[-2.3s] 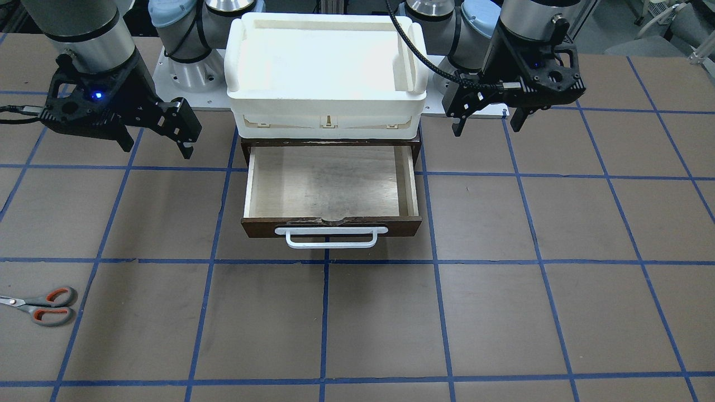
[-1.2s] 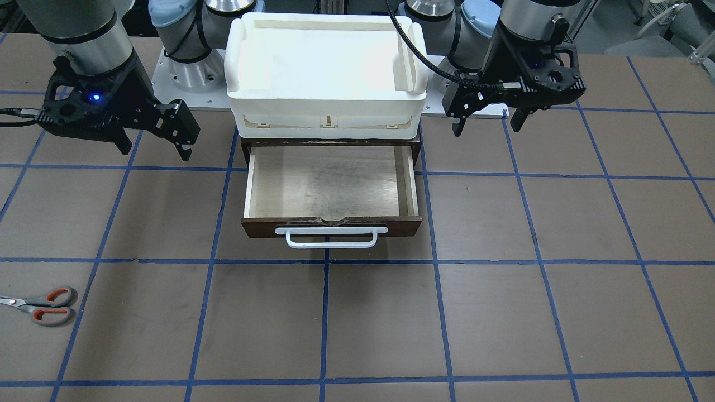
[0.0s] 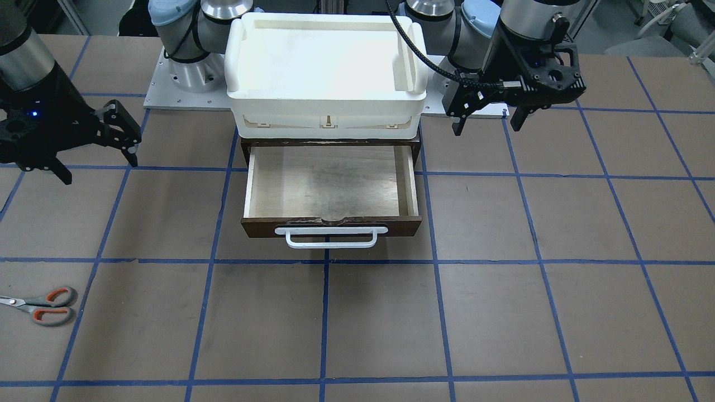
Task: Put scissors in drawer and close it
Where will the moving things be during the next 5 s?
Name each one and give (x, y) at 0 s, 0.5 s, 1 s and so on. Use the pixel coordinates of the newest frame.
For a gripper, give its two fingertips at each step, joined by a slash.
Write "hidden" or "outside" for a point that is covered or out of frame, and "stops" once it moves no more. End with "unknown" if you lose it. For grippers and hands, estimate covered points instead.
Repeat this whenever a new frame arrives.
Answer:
robot's right gripper: (135, 166)/(75, 181) (80, 182)/(25, 214) (59, 195)/(7, 231) (36, 222)/outside (32, 243)/outside (27, 267)/outside (33, 271)/(6, 313) (35, 276)/(15, 318) (41, 279)/(22, 319) (38, 287)/(26, 315) (27, 294)/(21, 308)

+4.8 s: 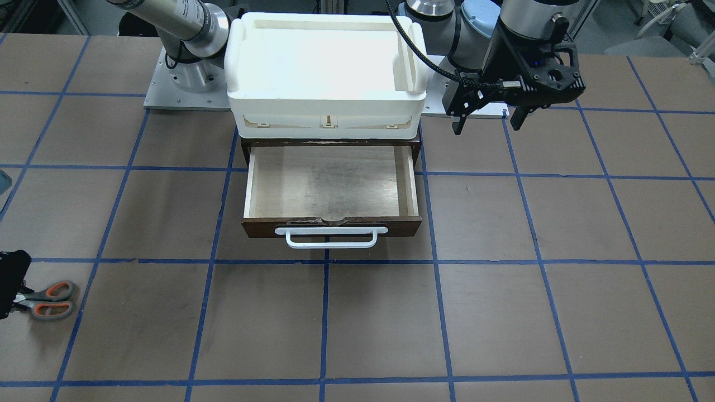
scissors with orange-grey handles: (34, 300) (26, 294) (44, 269) (96, 243) (164, 227) (229, 212) (290, 196) (321, 190) (337, 188) stops
robot's right gripper: (30, 295)/(25, 309) (20, 290)/(14, 304) (29, 266)/(22, 282) (93, 235)/(87, 250) (190, 217)/(188, 232) (258, 197)/(258, 211) (302, 187)/(303, 200) (325, 187)/(326, 199) (336, 185)/(337, 197) stops

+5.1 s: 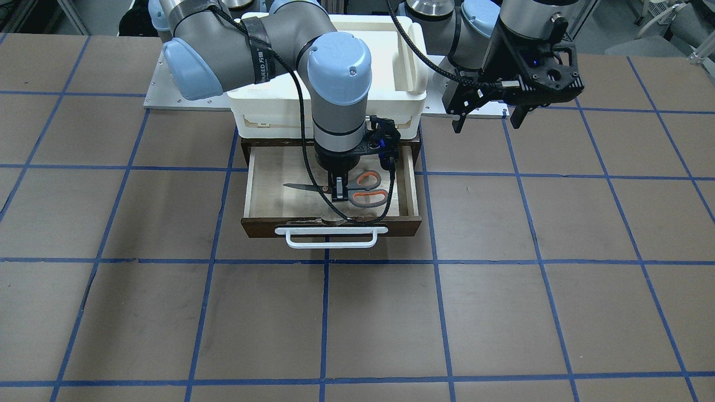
robot's left gripper: (512, 125)/(458, 130) (512, 125)/(458, 130) (512, 125)/(458, 131) (512, 125)/(458, 131) (512, 125)/(458, 131) (512, 125)/(458, 131) (511, 126)/(458, 132) (508, 151)/(455, 156) (470, 194)/(416, 202) (427, 234)/(376, 245) (397, 258)/(348, 268)
robot's right gripper: (338, 186)/(339, 199) (343, 171)/(344, 210) (320, 176)/(300, 213) (284, 184)/(233, 205) (233, 188)/(174, 194) (219, 177)/(162, 176) (214, 167)/(156, 166) stops

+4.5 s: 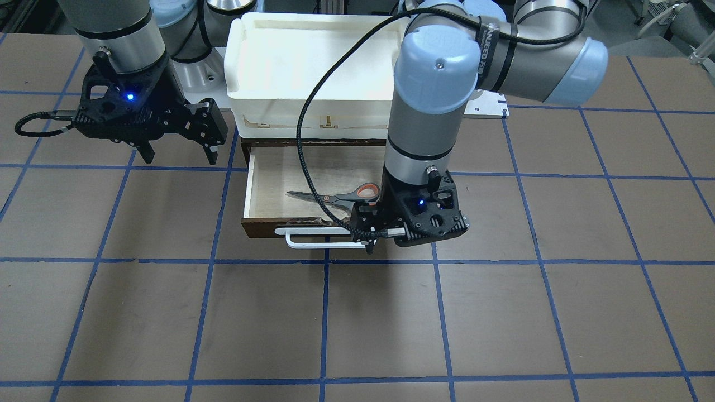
scissors with orange-grey handles: (342, 200) (342, 200) (342, 200) (342, 189) (342, 167) hidden hidden hidden hidden hidden hidden
wooden drawer with white handle: (331, 194) (331, 194) (331, 194) (331, 184) (332, 166) (332, 159) (331, 153) (331, 148) stops
robot's left gripper: (424, 237)/(373, 248) (395, 259)/(346, 269) (379, 263)/(332, 270) (368, 237)/(323, 240) (372, 200)/(330, 198) (378, 181)/(337, 178) (379, 204)/(335, 201) (398, 189)/(346, 185) (459, 122)/(405, 122) (509, 117)/(456, 117) (514, 132)/(459, 132)

